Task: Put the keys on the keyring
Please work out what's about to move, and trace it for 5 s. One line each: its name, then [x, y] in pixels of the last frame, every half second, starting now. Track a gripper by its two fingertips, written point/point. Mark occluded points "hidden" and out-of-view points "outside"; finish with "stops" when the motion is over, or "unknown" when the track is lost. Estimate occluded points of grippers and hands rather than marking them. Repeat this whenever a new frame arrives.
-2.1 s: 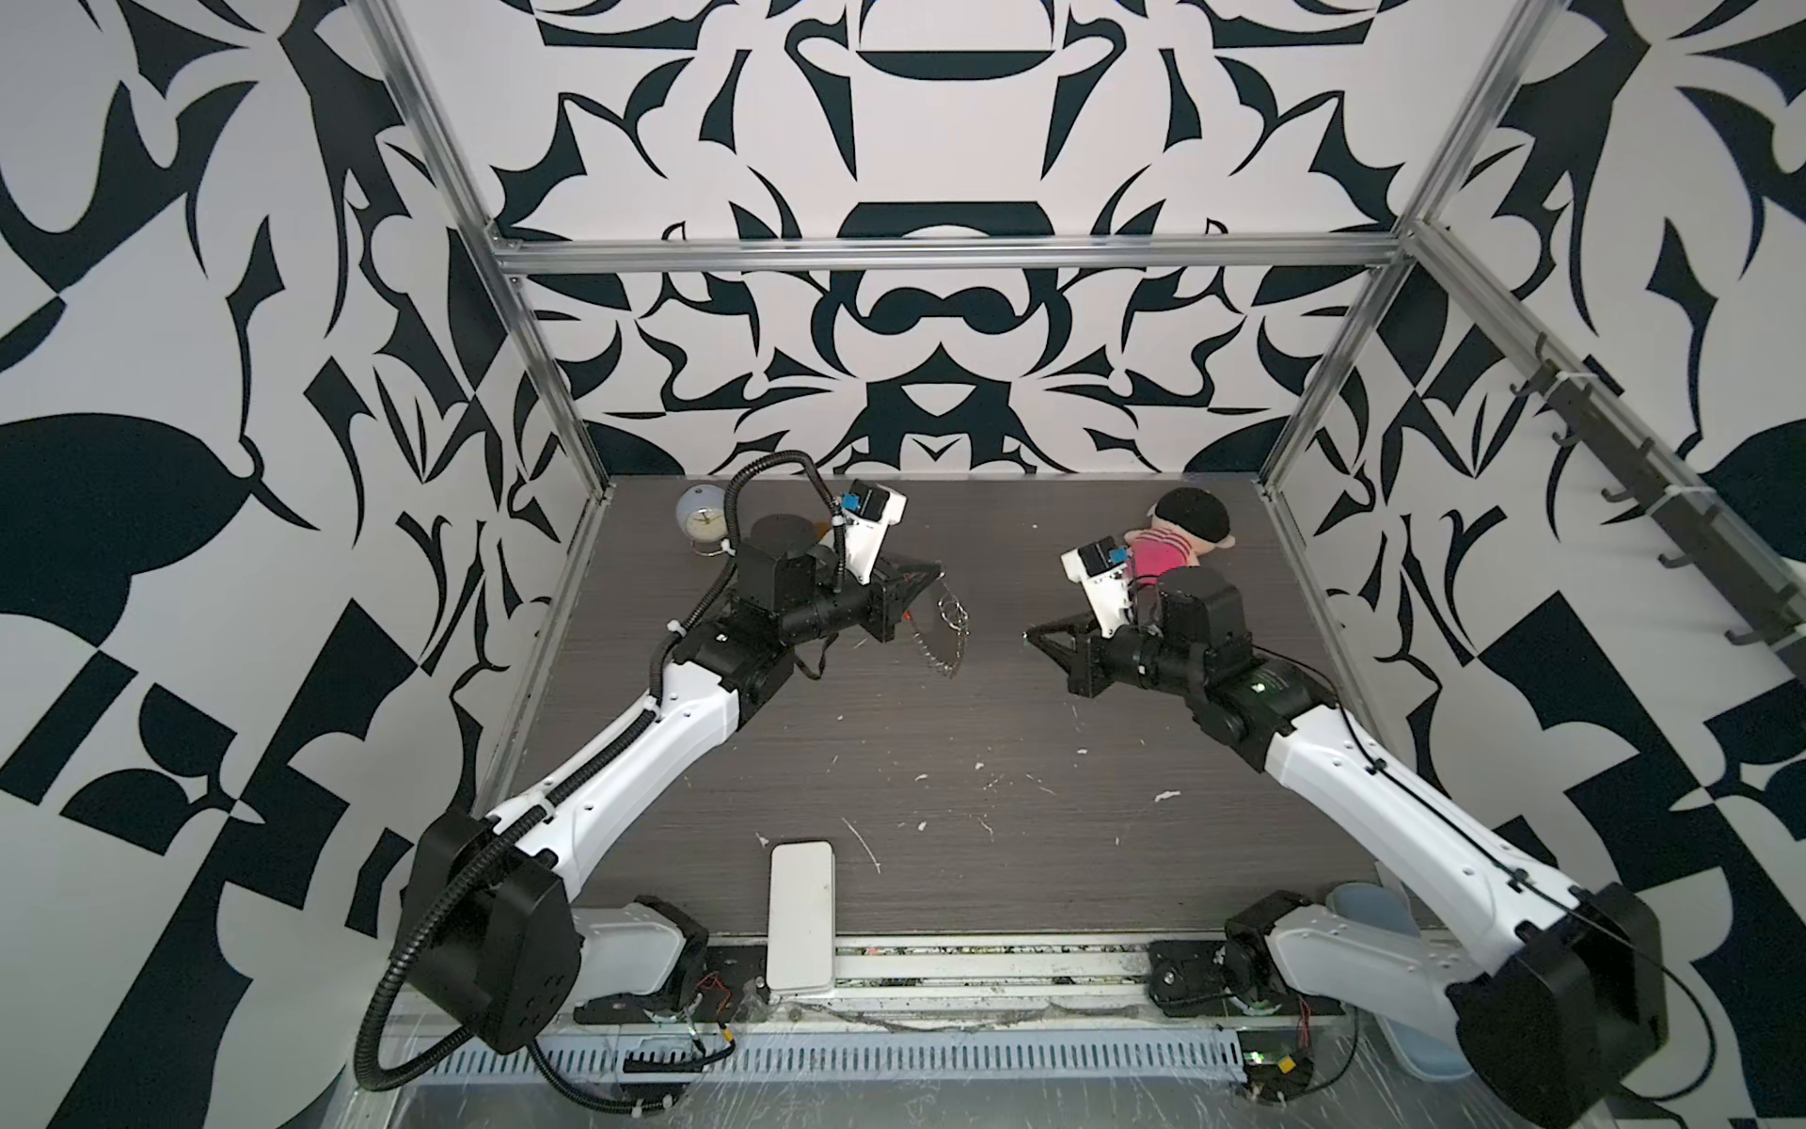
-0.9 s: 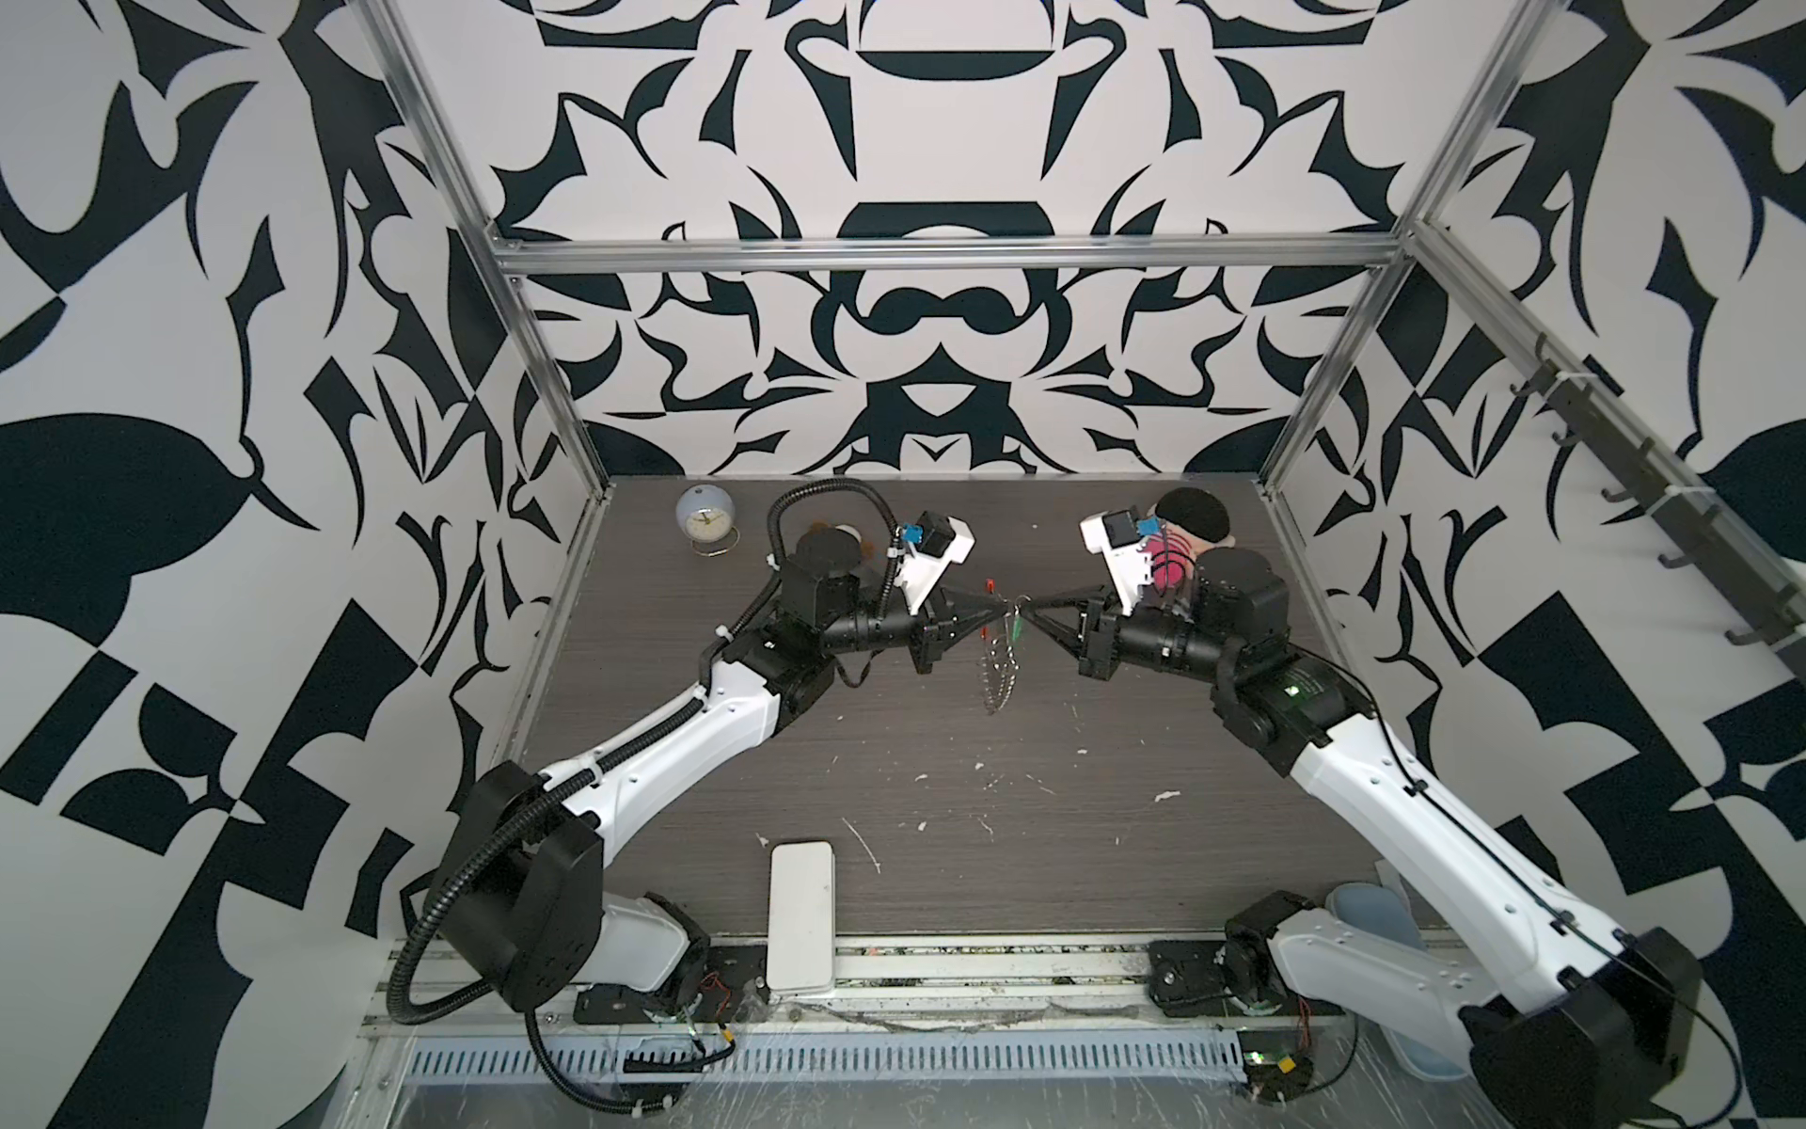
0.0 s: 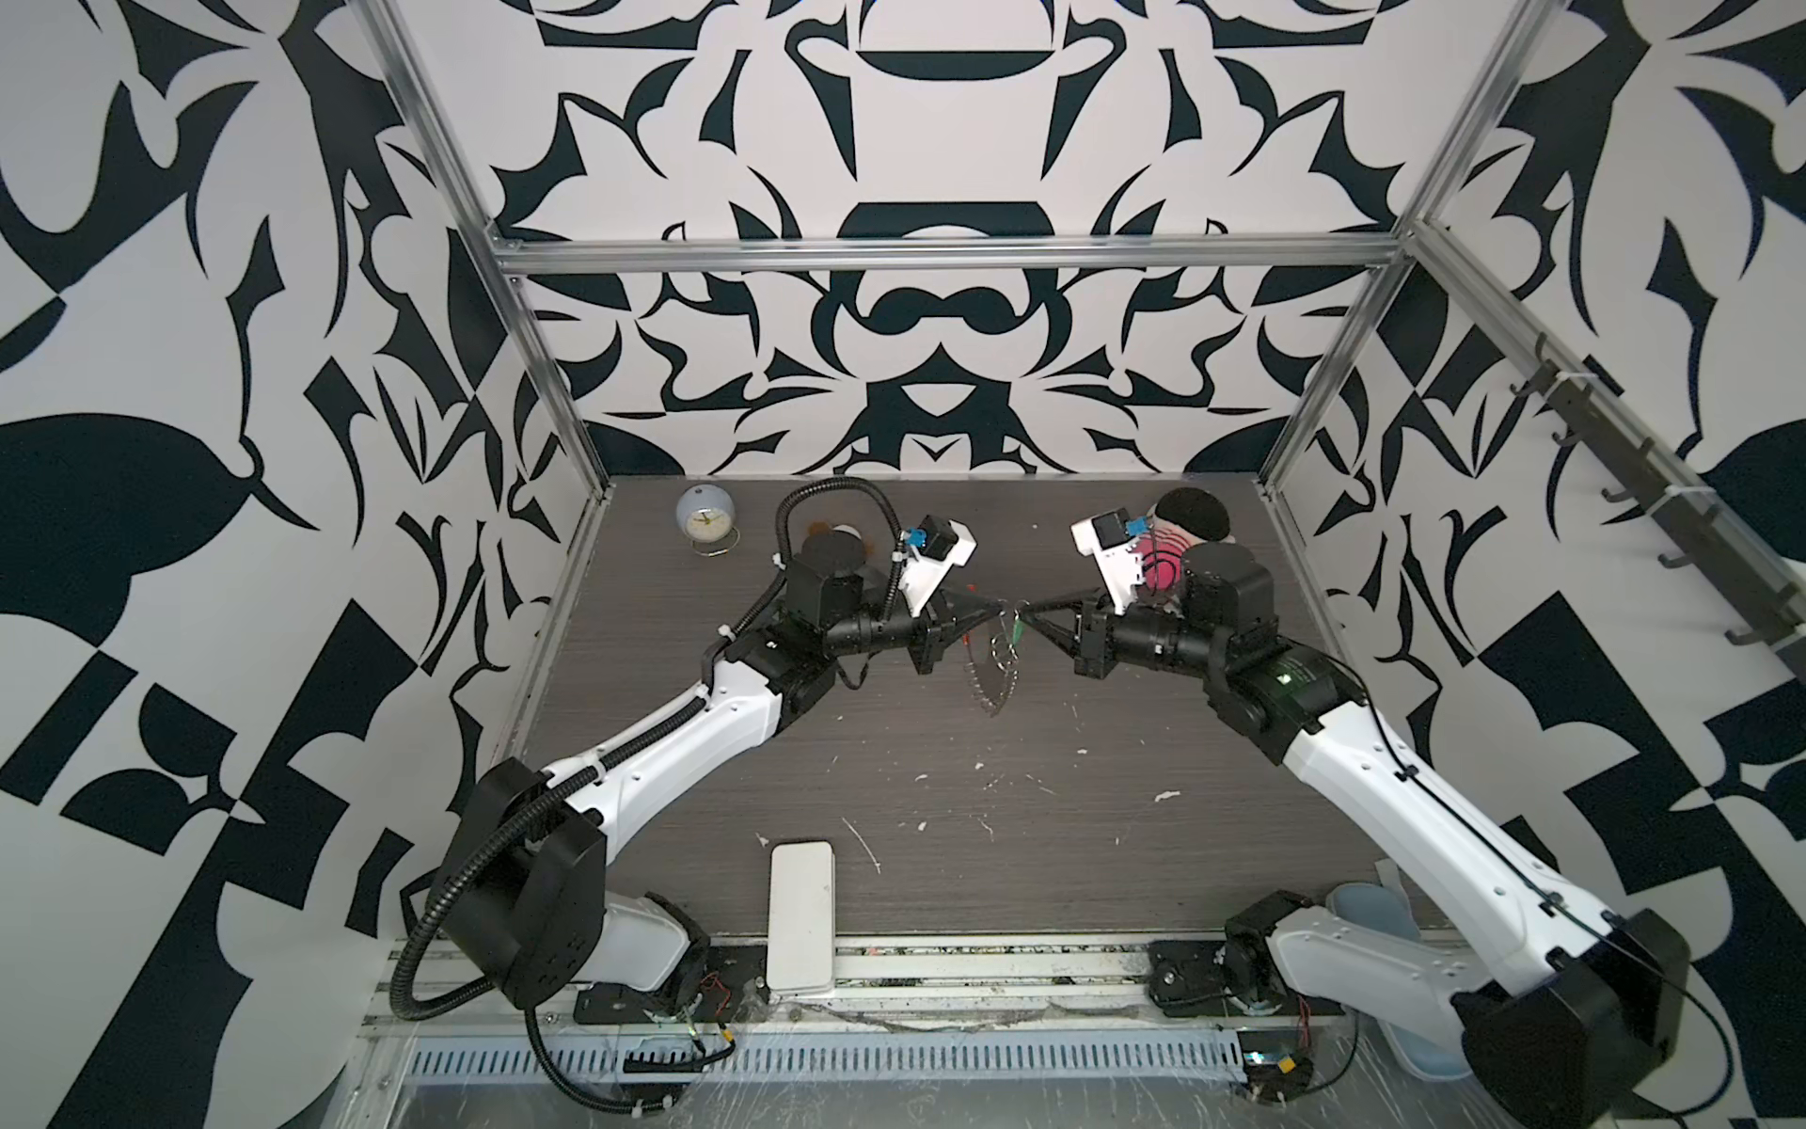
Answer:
large metal keyring with small rings: [993, 658] [996, 658] [990, 656] [989, 653] [992, 645] [998, 634] [1005, 623] [992, 622] [980, 623] [974, 620] [963, 615]
green-headed key: [1013, 629] [1010, 629] [1003, 624] [1002, 625] [1003, 620] [1005, 609] [1007, 597] [1004, 593] [996, 592] stops
red-headed key: [971, 635] [974, 638] [969, 632] [966, 632] [972, 620] [985, 601] [997, 581] [997, 595] [986, 600] [975, 587] [967, 588]
robot's left gripper: [999, 603]/[999, 603] [1001, 603]/[1001, 603] [999, 602]/[999, 602] [997, 600]/[997, 600] [994, 592]/[994, 592] [998, 566]/[998, 566] [995, 562]/[995, 562] [994, 561]/[994, 561] [980, 556]/[980, 556] stops
robot's right gripper: [1024, 612]/[1024, 612] [1013, 610]/[1013, 610] [1011, 604]/[1012, 604] [1012, 607]/[1012, 607] [1008, 603]/[1008, 603] [1011, 609]/[1020, 608] [1043, 599]/[1057, 595] [1015, 564]/[1023, 560] [1002, 548]/[1008, 544] [990, 555]/[996, 551] [980, 559]/[984, 555]

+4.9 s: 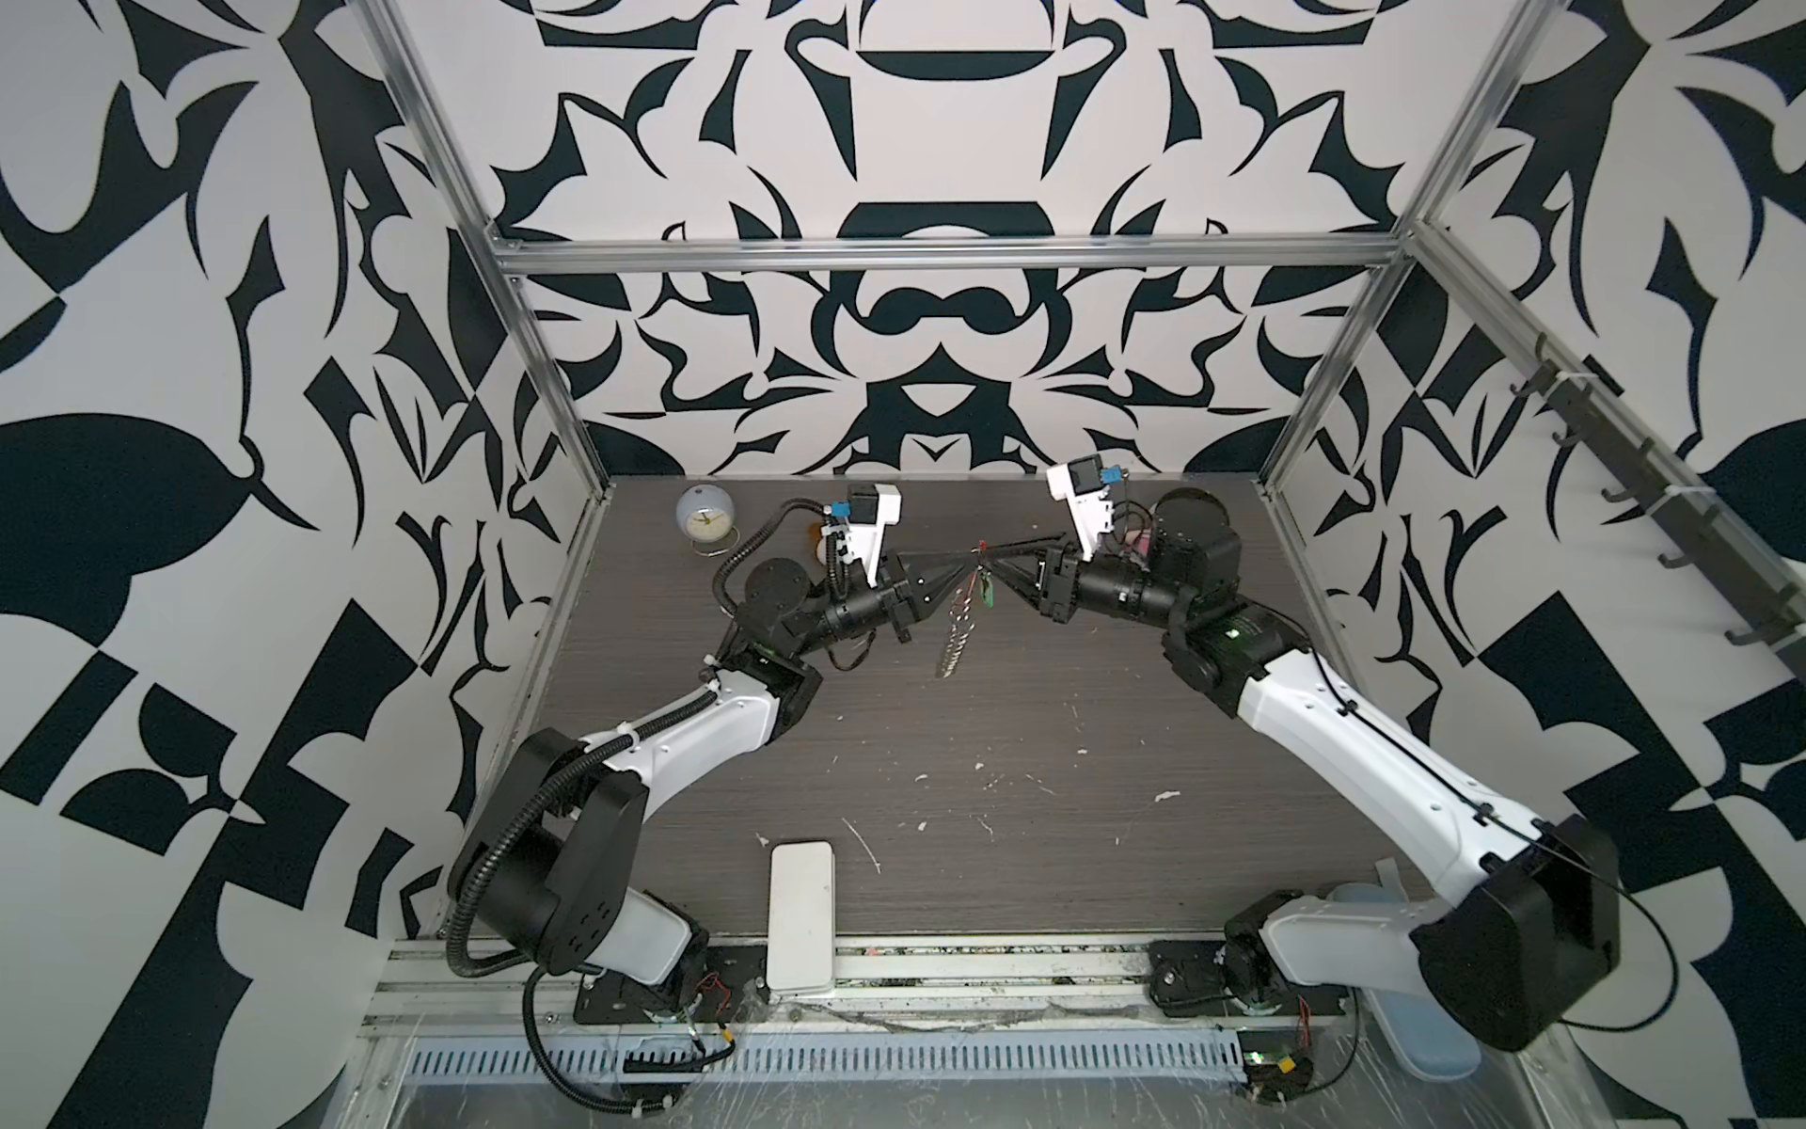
large metal keyring with small rings: [962, 615] [968, 615] [954, 620] [940, 625] [933, 629] [950, 630] [945, 635] [923, 646] [934, 618] [935, 616] [939, 596]
green-headed key: [988, 587] [976, 590] [967, 596] [958, 602] [951, 607] [951, 610] [951, 615] [951, 612] [945, 593] [949, 584] [949, 570]
red-headed key: [968, 587] [965, 590] [965, 596] [965, 602] [964, 606] [955, 605] [945, 610] [951, 635] [934, 587] [897, 601] [916, 576]
robot's left gripper: [974, 555]/[974, 555] [971, 553]/[971, 553] [962, 548]/[965, 552] [935, 566]/[942, 580] [937, 558]/[945, 576] [946, 575]/[947, 576] [938, 573]/[942, 585] [940, 582]/[940, 582] [931, 575]/[931, 575] [934, 554]/[934, 554] [932, 538]/[932, 538]
robot's right gripper: [982, 557]/[987, 554] [976, 557]/[979, 555] [971, 553]/[971, 553] [980, 545]/[980, 544] [952, 577]/[952, 577] [950, 582]/[950, 582] [949, 581]/[949, 580] [949, 582]/[949, 582] [964, 564]/[974, 554] [958, 553]/[964, 546] [956, 549]/[958, 547]

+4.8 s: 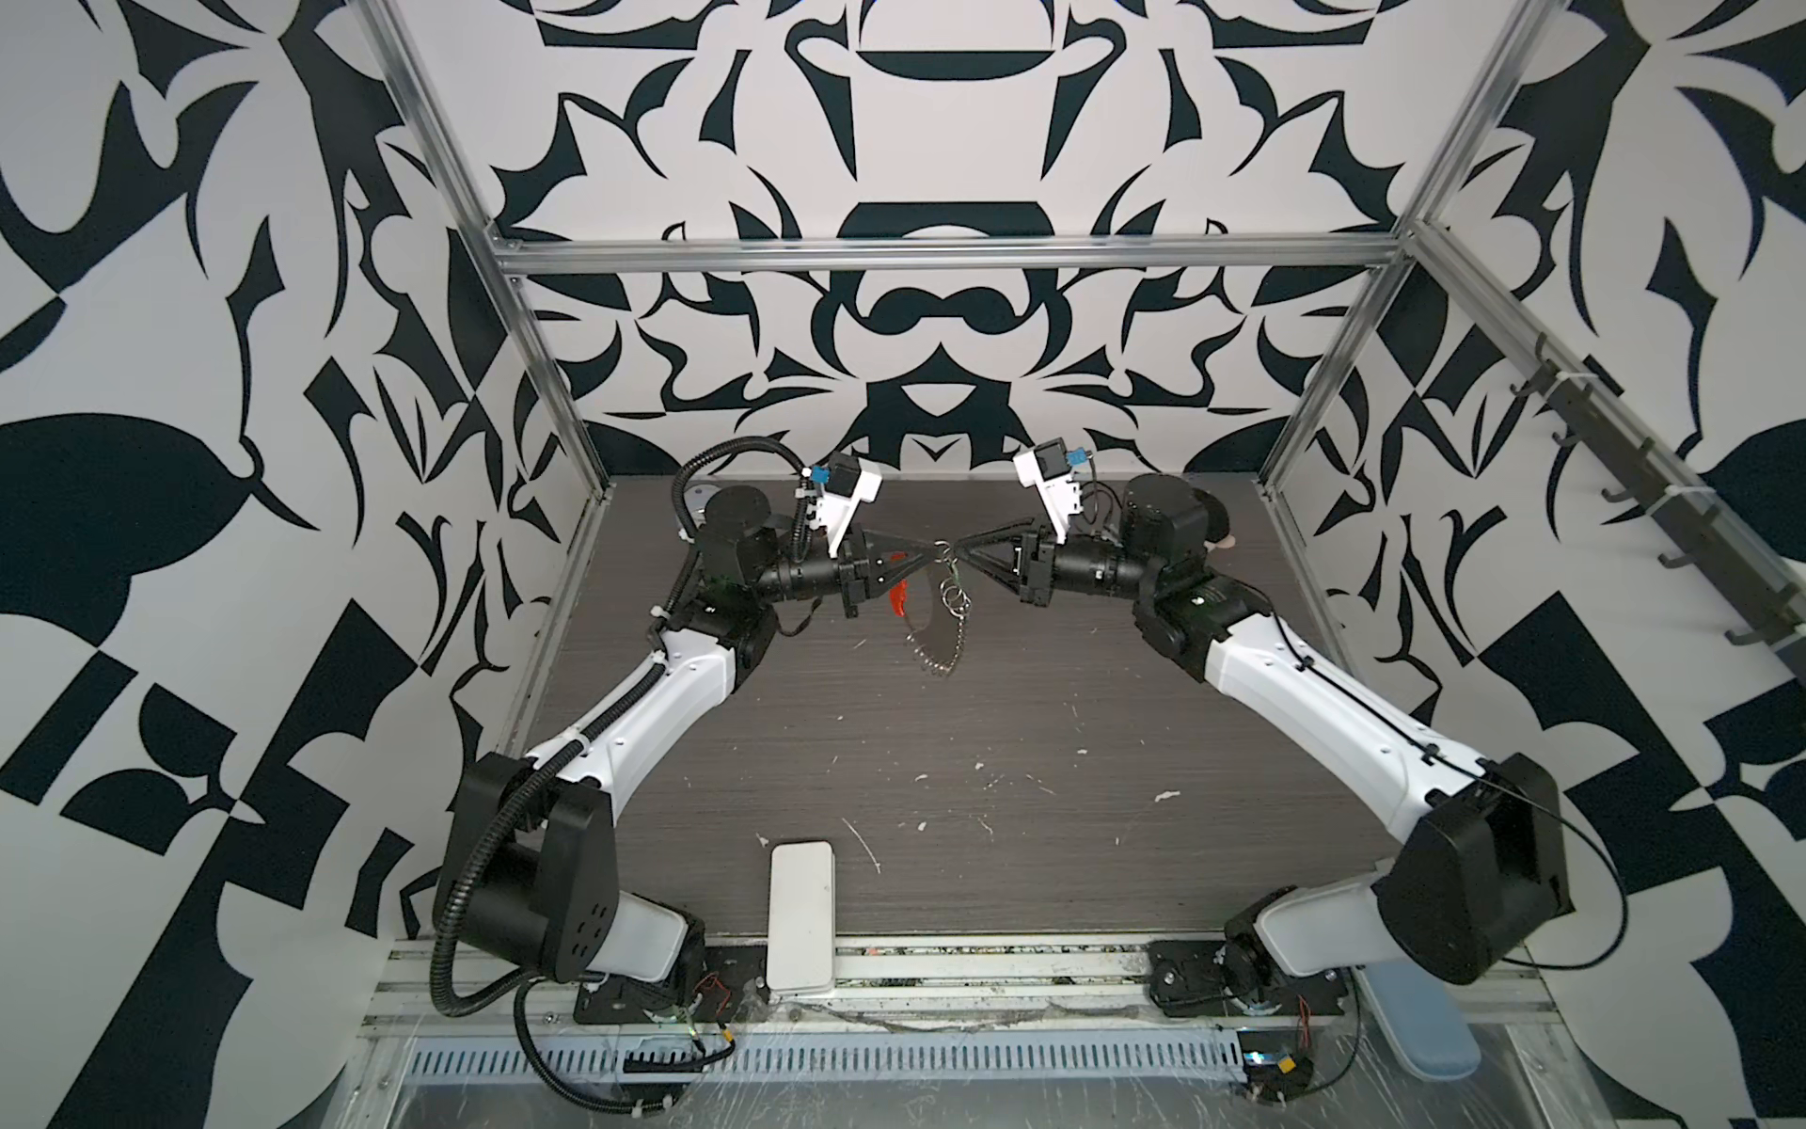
large metal keyring with small rings: [937, 610] [942, 579] [937, 580] [937, 584] [940, 581] [934, 576] [936, 578] [928, 573] stops
green-headed key: [951, 576] [945, 561] [940, 558] [948, 559] [948, 562] [943, 548] stops
red-headed key: [897, 596] [940, 549] [943, 536] [931, 556] [914, 562] [936, 546] [932, 546] [941, 538] [953, 521] [948, 520] [950, 537]
robot's left gripper: [934, 548]/[934, 548] [931, 527]/[931, 527] [930, 528]/[930, 528] [930, 521]/[930, 521] stops
robot's right gripper: [957, 548]/[959, 546] [954, 554]/[957, 550] [950, 548]/[951, 545] [944, 547]/[945, 547] [963, 568]/[970, 563] [942, 565]/[953, 555] [942, 547]/[950, 539] [937, 559]/[937, 559] [919, 569]/[926, 562] [977, 530]/[989, 520] [946, 513]/[951, 509]

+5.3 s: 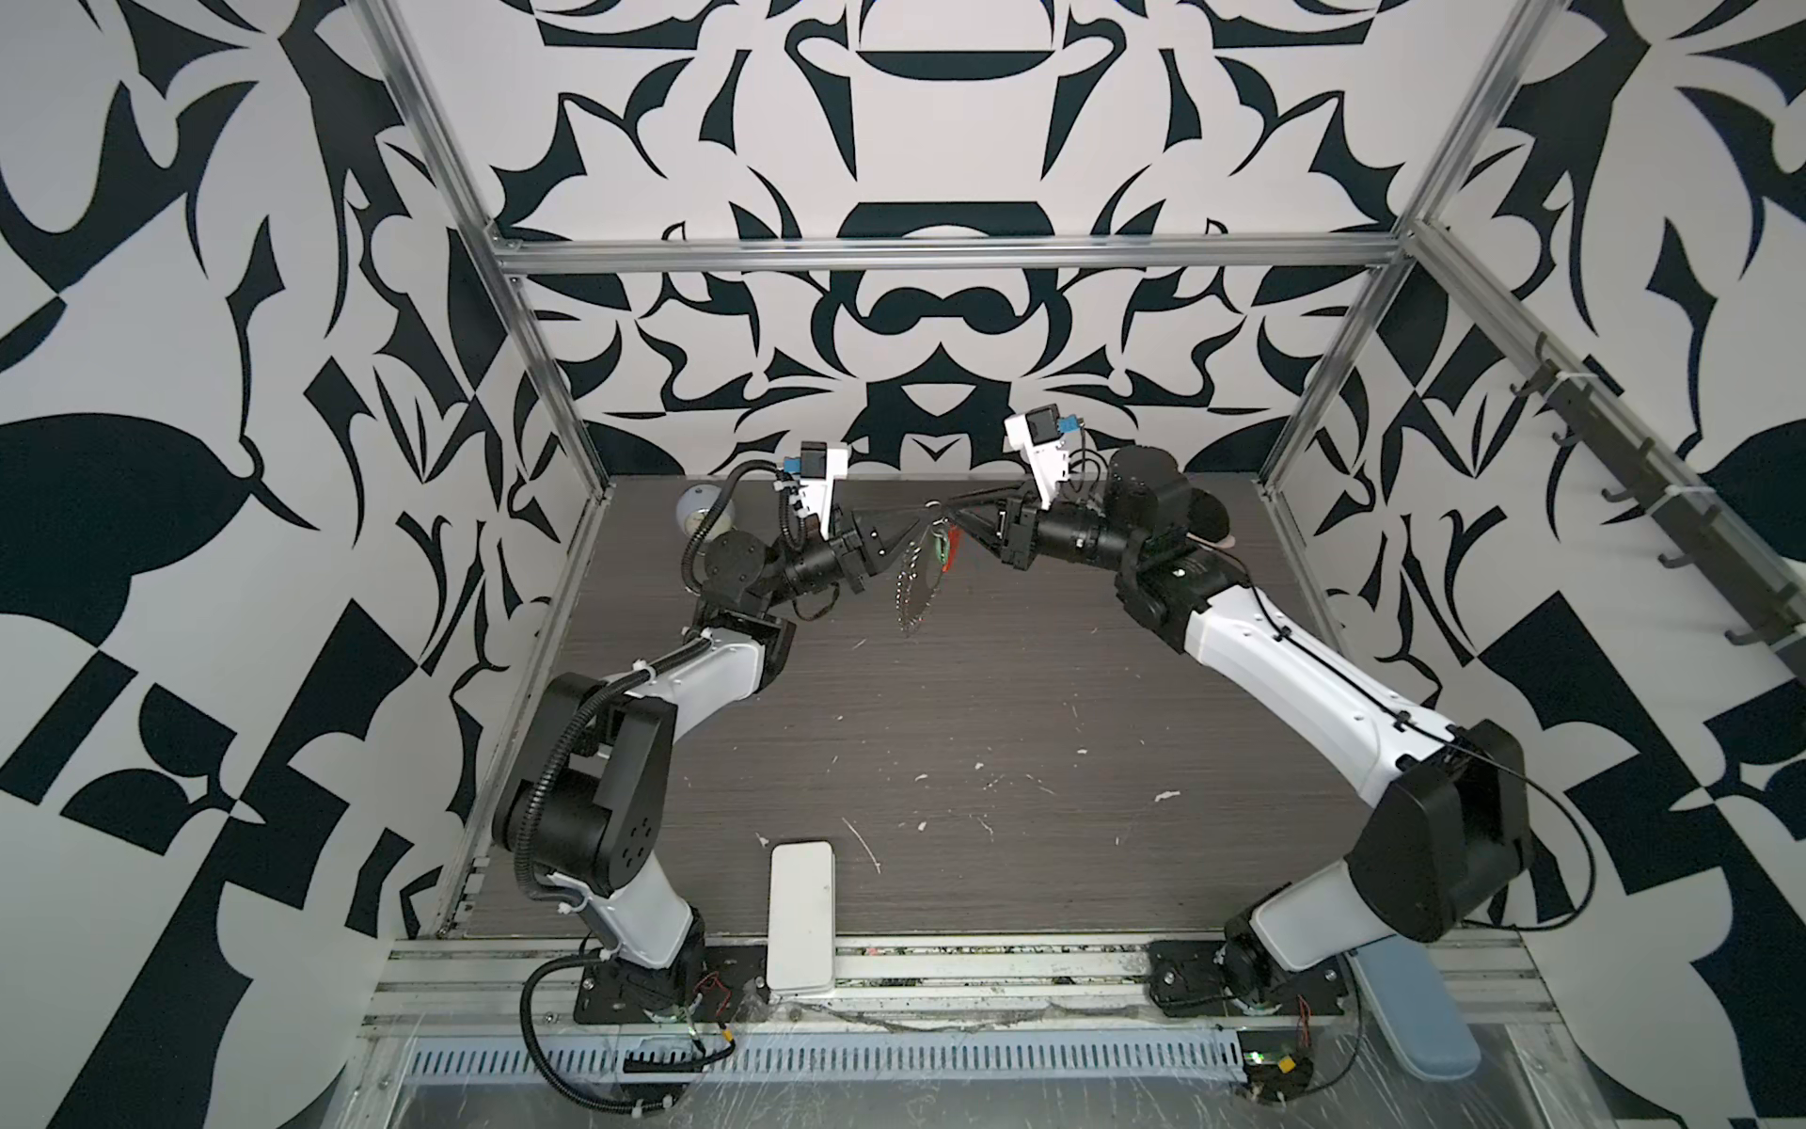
large metal keyring with small rings: [920, 570] [923, 569] [926, 571] [928, 589] [941, 602] [946, 619] [937, 619] [935, 607] [934, 596] [938, 583] [942, 571]
green-headed key: [940, 545] [937, 543] [937, 545] [953, 561] [962, 574] [959, 587] [957, 585] [958, 576] [959, 567] [959, 553] [959, 539]
red-headed key: [951, 548] [957, 551] [958, 555] [942, 565] [953, 584] [959, 607] [956, 606] [954, 590] [951, 573] [949, 558] [947, 543]
robot's left gripper: [926, 510]/[926, 510] [926, 510]/[926, 510] [926, 509]/[926, 509] [920, 528]/[928, 540] [925, 559]/[931, 571] [935, 553]/[938, 563] [940, 560]/[941, 565] [941, 562]/[941, 562] [940, 545]/[942, 548] stops
robot's right gripper: [944, 508]/[949, 504] [938, 508]/[945, 503] [937, 508]/[937, 508] [950, 534]/[950, 534] [950, 552]/[950, 552] [948, 564]/[948, 564] [947, 565]/[947, 565] [947, 561]/[947, 561] [948, 548]/[948, 548] stops

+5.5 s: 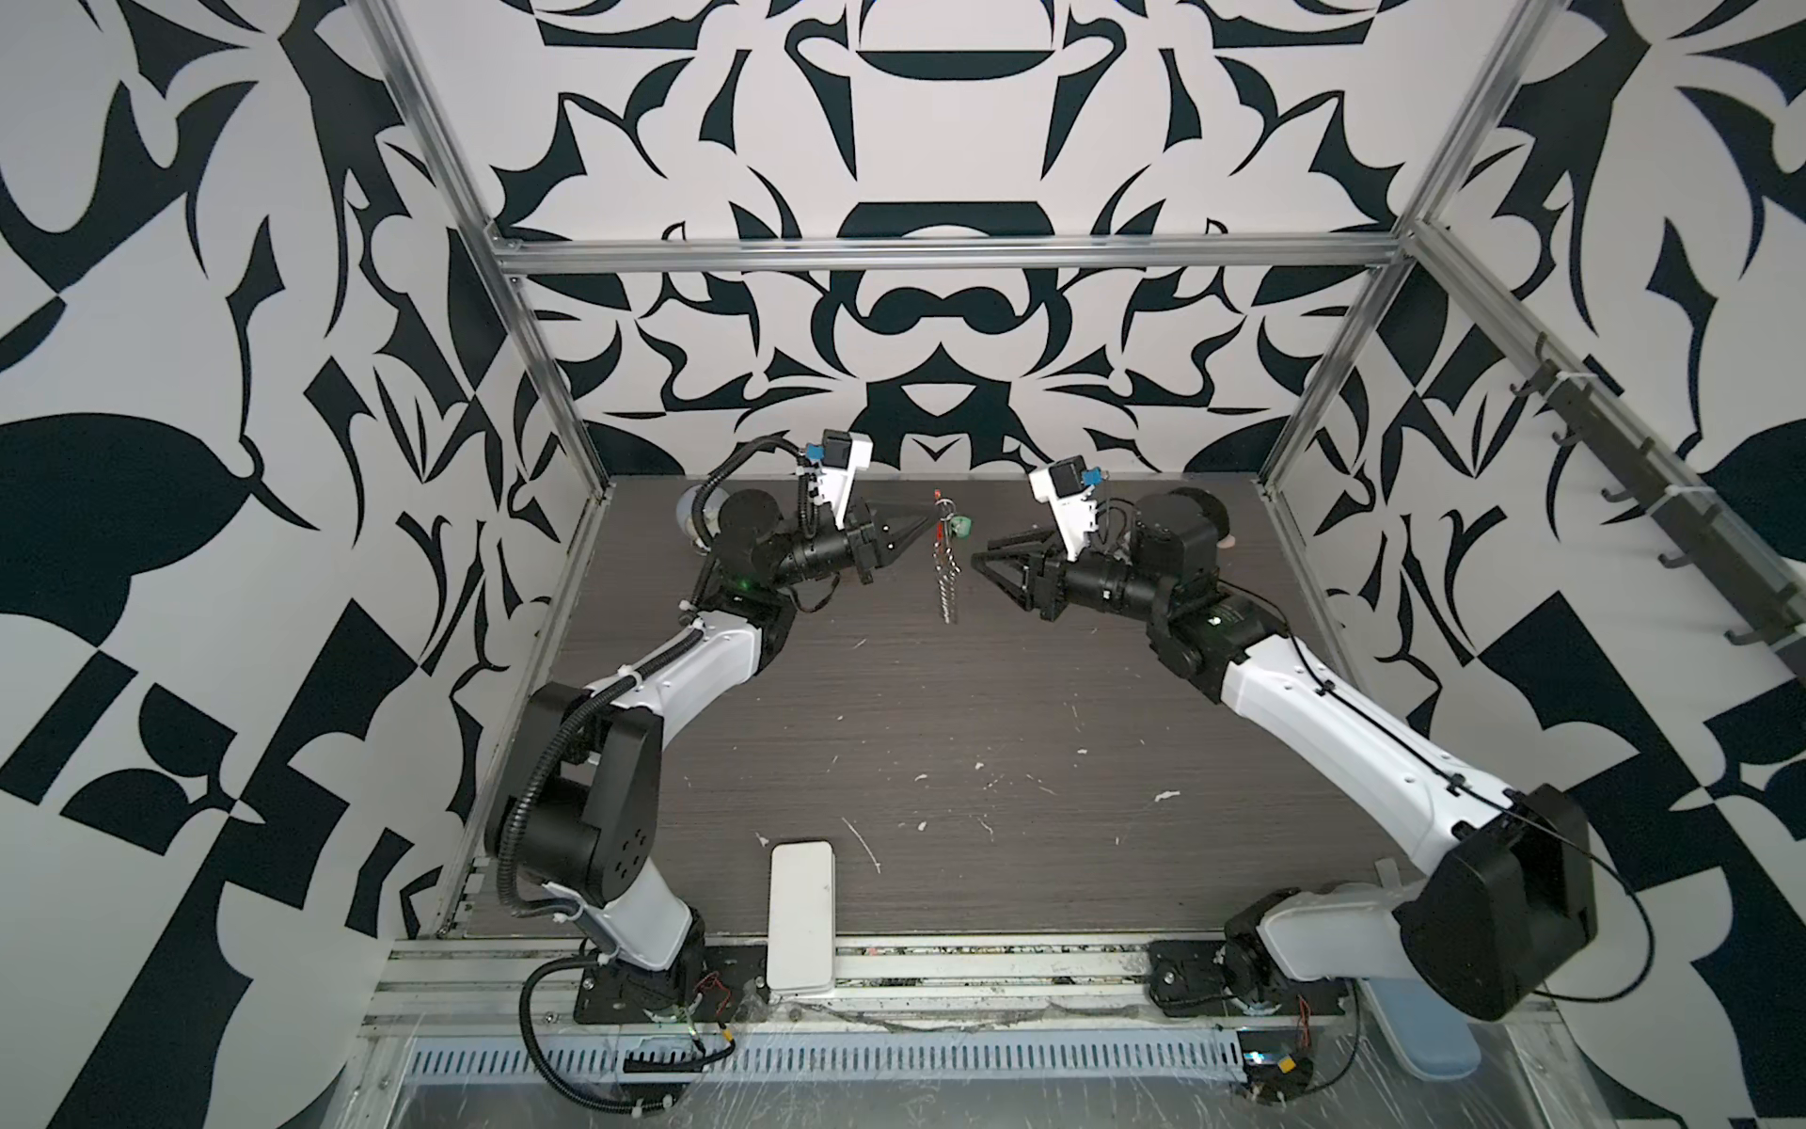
robot's right gripper: [974, 559]/[988, 547] [967, 532]/[980, 523] [950, 519]/[961, 509] [953, 519]/[953, 518] [951, 531]/[951, 531] [944, 553]/[953, 544] [980, 513]/[993, 501] [956, 507]/[963, 501] [982, 488]/[993, 483] [974, 474]/[987, 475] [962, 477]/[975, 478]

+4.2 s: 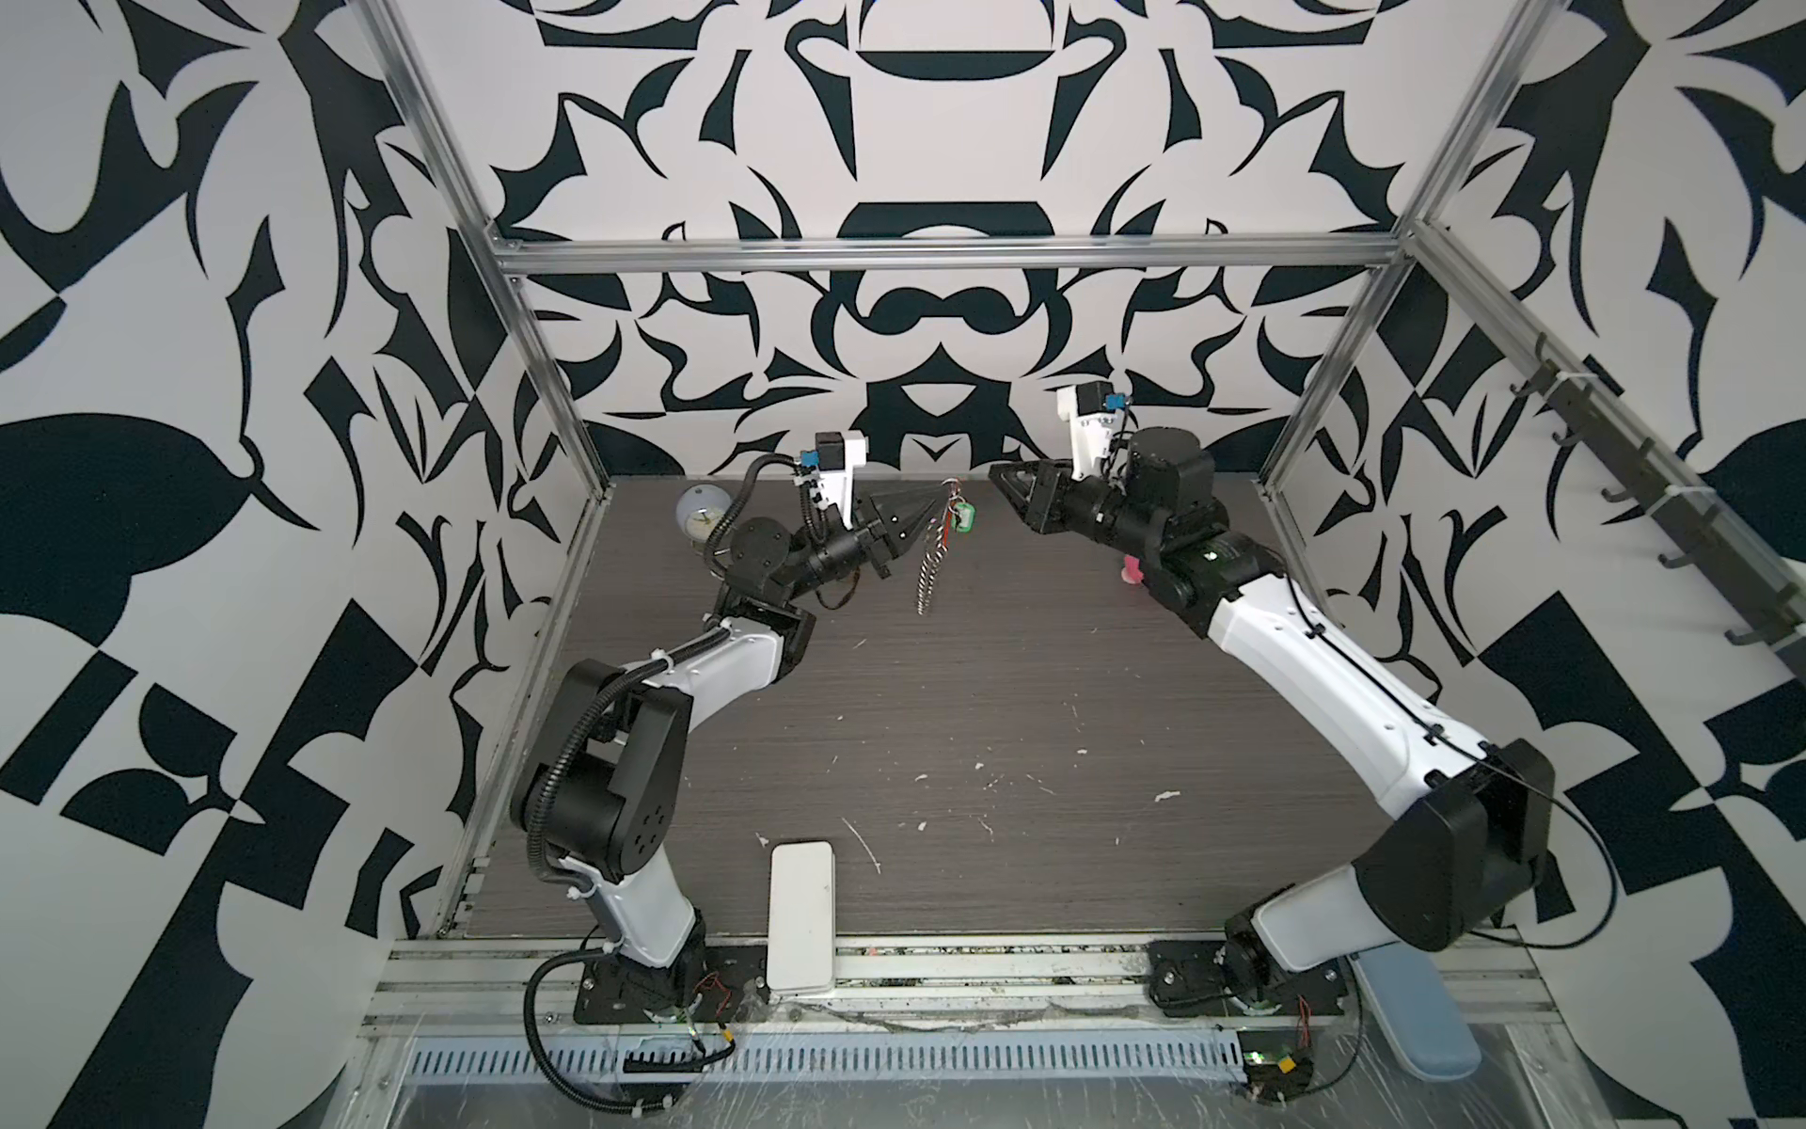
robot's right gripper: [991, 472]/[1002, 472] [963, 484]/[976, 485] [956, 478]/[969, 479] [935, 496]/[948, 497] [979, 492]/[997, 492] [955, 501]/[973, 492] [951, 516]/[964, 505] [950, 515]/[958, 507] [952, 514]/[952, 514] [940, 522]/[941, 520] [997, 485]/[1008, 476]

